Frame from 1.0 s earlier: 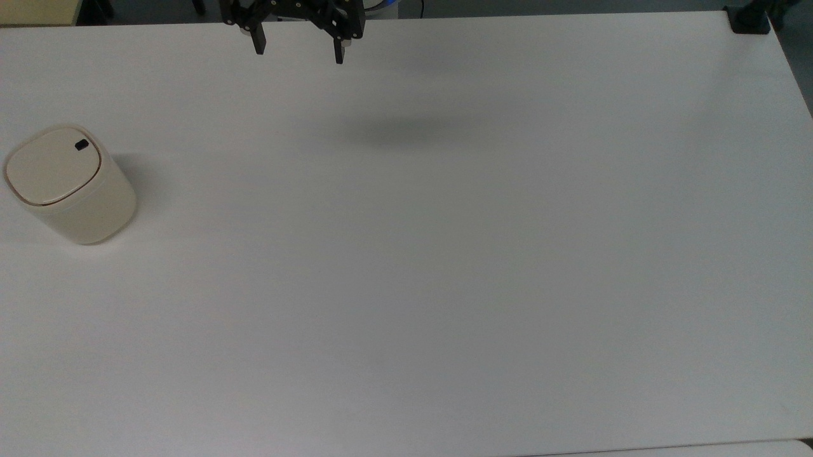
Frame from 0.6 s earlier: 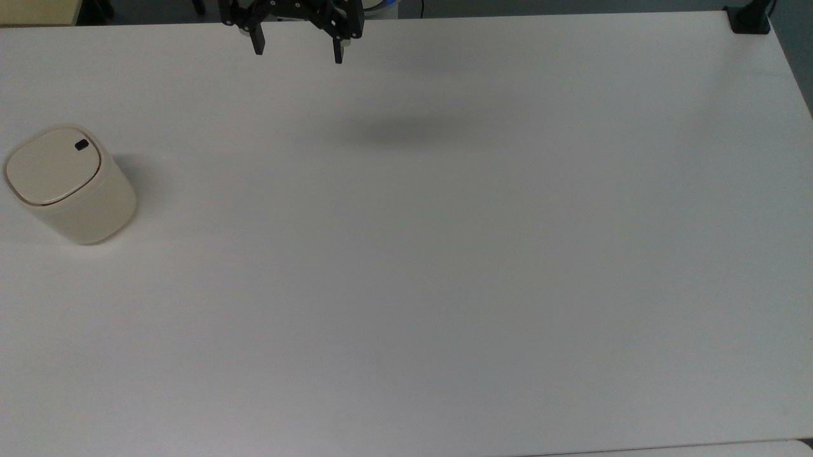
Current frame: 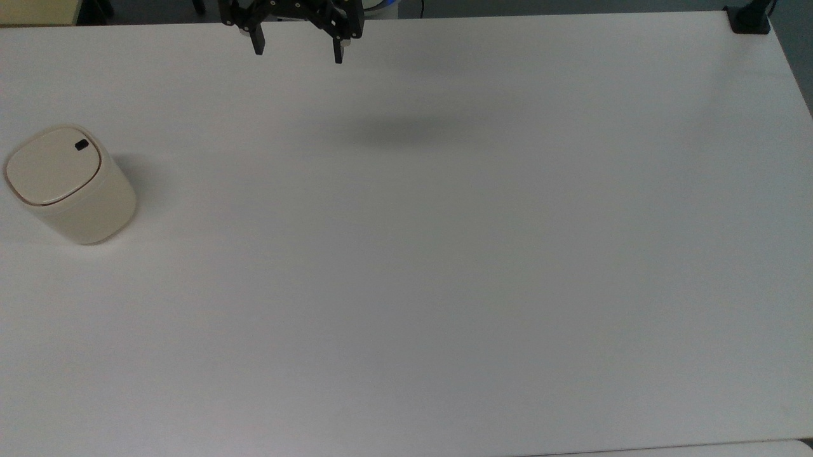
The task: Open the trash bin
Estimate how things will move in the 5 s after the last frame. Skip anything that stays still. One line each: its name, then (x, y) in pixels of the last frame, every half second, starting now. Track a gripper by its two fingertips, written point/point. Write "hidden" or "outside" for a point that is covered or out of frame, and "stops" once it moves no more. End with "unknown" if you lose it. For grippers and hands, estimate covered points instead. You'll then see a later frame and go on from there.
gripper: (263, 51)/(335, 57) (270, 57)/(325, 60) (291, 62)/(305, 62) (284, 62)/(298, 62) (267, 62)/(280, 63) (235, 87)/(248, 88) (203, 105)/(207, 105) (156, 109)/(157, 109) (125, 131)/(126, 131) (91, 144)/(92, 144) (74, 155)/(75, 156)

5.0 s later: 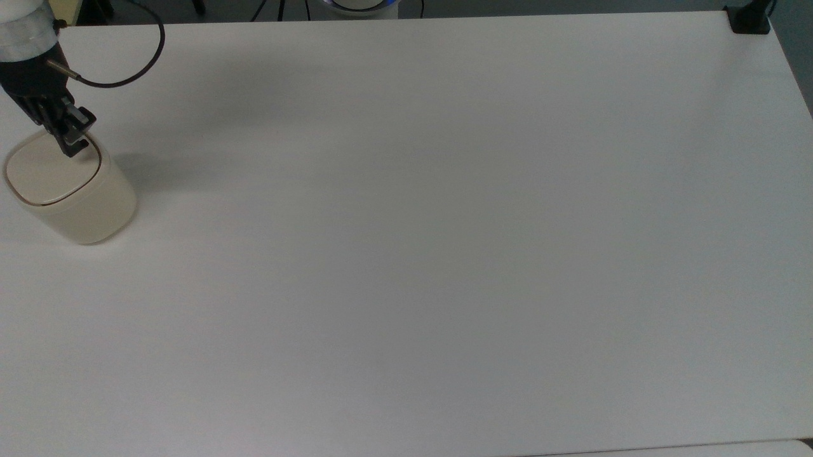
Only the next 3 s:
gripper: (73, 154)/(74, 154) (76, 158)/(77, 158) (78, 158)/(79, 159) (78, 159)/(80, 160) (99, 152)/(103, 154) (229, 73)/(234, 73) (281, 67)/(289, 67)

